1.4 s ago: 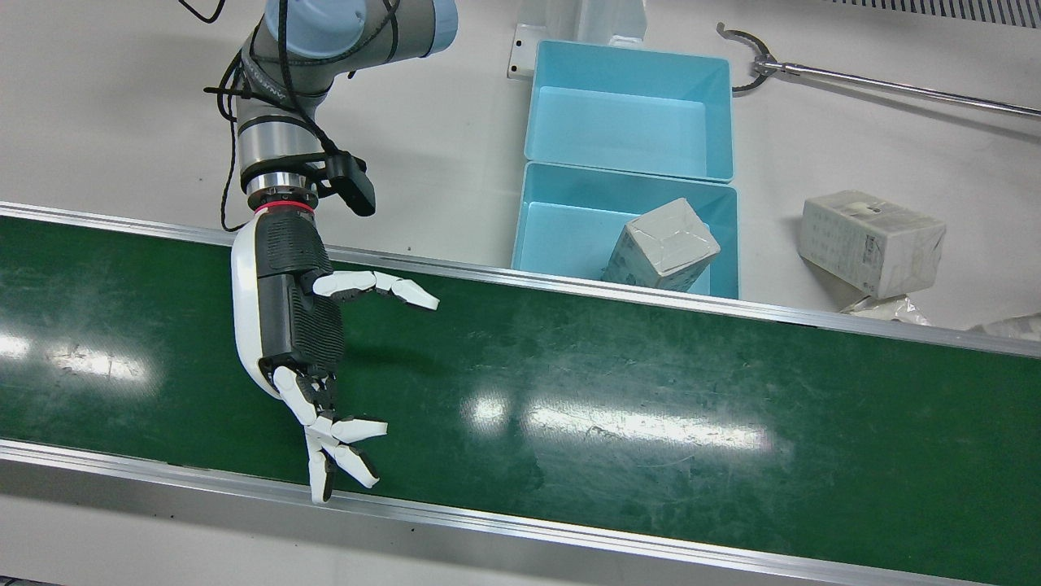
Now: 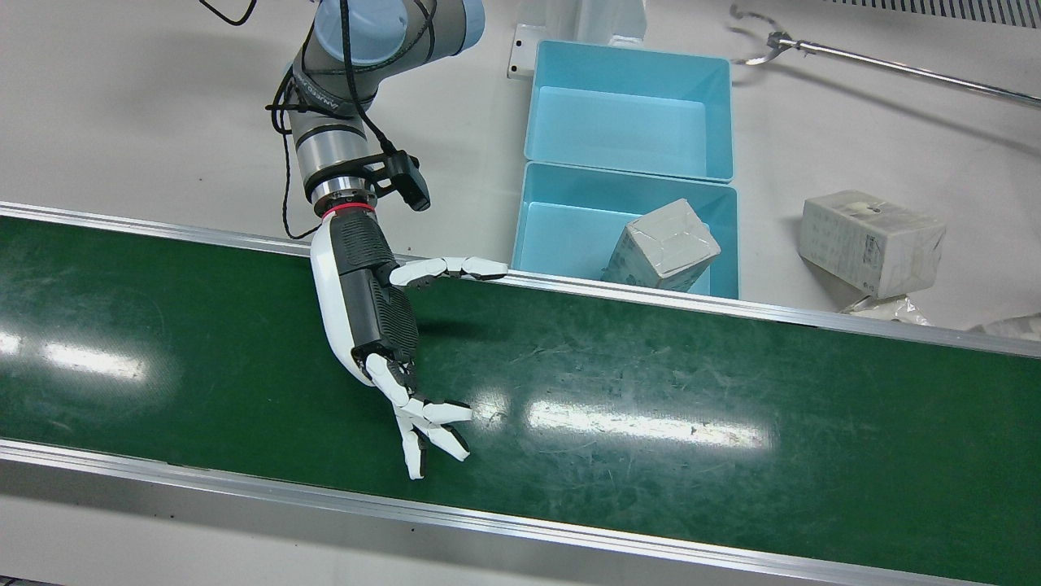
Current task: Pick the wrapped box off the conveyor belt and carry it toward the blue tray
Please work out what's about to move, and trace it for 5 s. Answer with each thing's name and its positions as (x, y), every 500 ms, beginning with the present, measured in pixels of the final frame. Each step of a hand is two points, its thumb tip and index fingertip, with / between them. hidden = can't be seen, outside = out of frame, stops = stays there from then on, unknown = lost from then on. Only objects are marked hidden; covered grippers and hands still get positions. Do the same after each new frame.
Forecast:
large plastic-wrapped white box: (660, 254) (743, 224) (827, 194) (905, 187) (961, 287) (1017, 388) (1038, 429) (1031, 424) (1025, 419) (979, 414) (934, 408)
metal reacher tool: (883, 65) (939, 100) (995, 134) (1029, 156) (964, 116) (899, 76) (869, 61) (867, 64) stops
white five-fingered robot hand: (506, 269)/(470, 413) (489, 276)/(449, 412) (471, 282)/(427, 410) (454, 289)/(406, 410) (440, 296)/(388, 420) (425, 303)/(369, 430) (427, 297)/(373, 431) (443, 280)/(393, 424) (459, 263)/(414, 417) stops

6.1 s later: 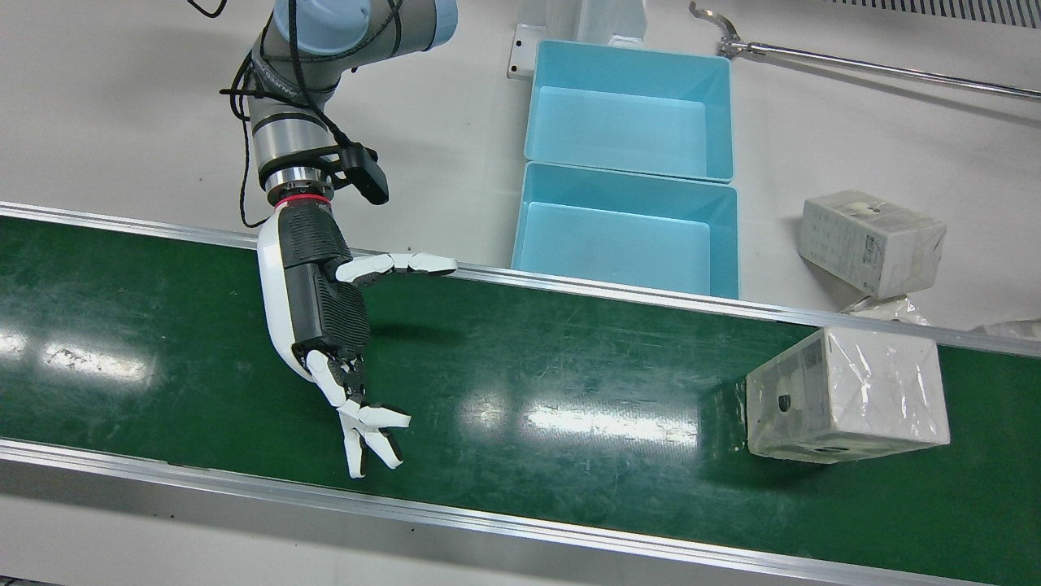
large plastic-wrapped white box: (847, 396) (806, 390) (765, 384) (723, 378) (681, 371) (638, 365) (597, 359) (555, 354) (515, 349) (475, 344) (446, 336)
white five-fingered robot hand: (455, 264)/(408, 420) (462, 264)/(418, 416) (468, 264)/(428, 412) (475, 264)/(437, 409) (475, 266)/(437, 411) stops

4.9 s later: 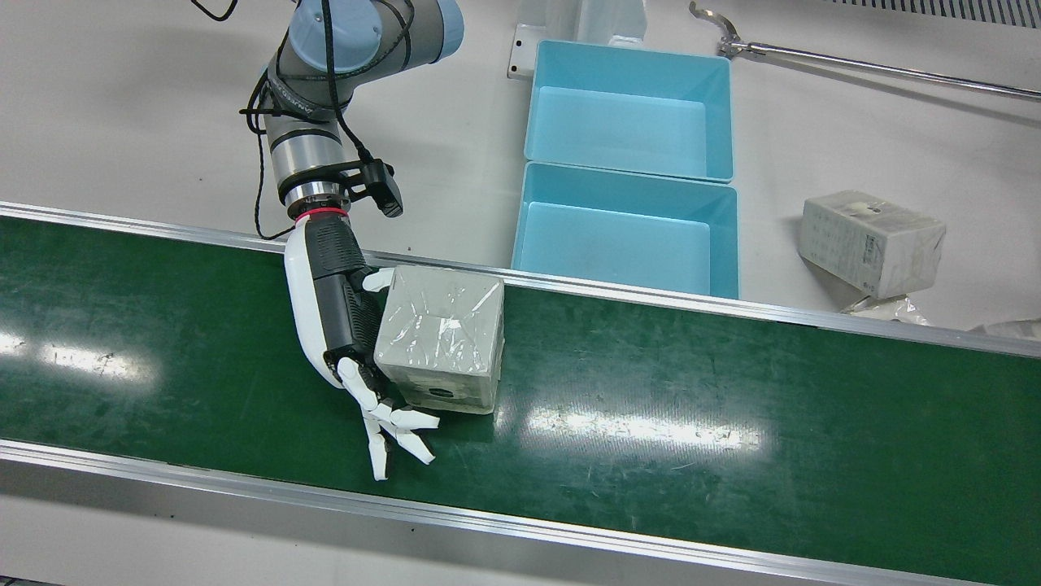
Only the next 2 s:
large plastic-wrapped white box: (441, 340) (480, 304) (528, 253) (581, 191) (634, 129)
white five-fingered robot hand: (473, 277)/(438, 422) (473, 250)/(453, 347) (502, 204)/(500, 287) (550, 143)/(570, 238) (599, 83)/(640, 189)

